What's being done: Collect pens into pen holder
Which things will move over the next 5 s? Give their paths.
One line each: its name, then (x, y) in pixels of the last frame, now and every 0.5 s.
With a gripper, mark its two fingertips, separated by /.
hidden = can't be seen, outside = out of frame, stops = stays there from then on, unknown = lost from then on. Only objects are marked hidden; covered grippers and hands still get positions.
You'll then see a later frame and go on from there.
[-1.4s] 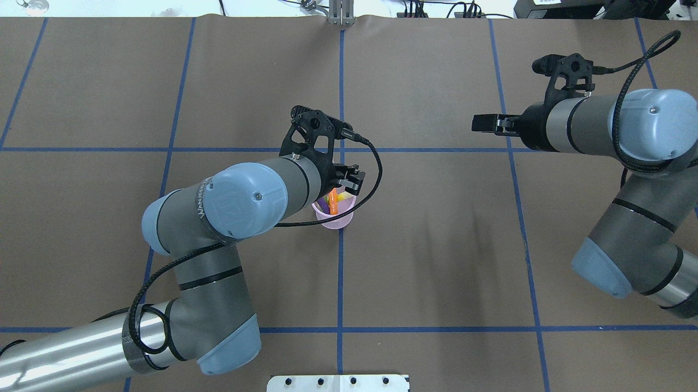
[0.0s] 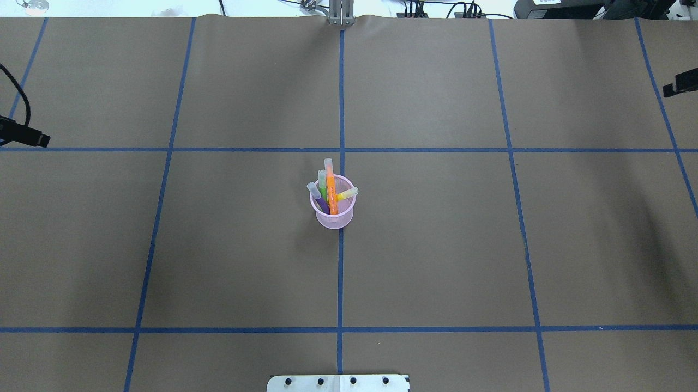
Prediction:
robot's left gripper: (1, 128)/(43, 143) outside outside outside outside outside outside outside outside outside outside
robot's right gripper: (666, 94)/outside outside outside outside outside outside outside outside outside outside outside

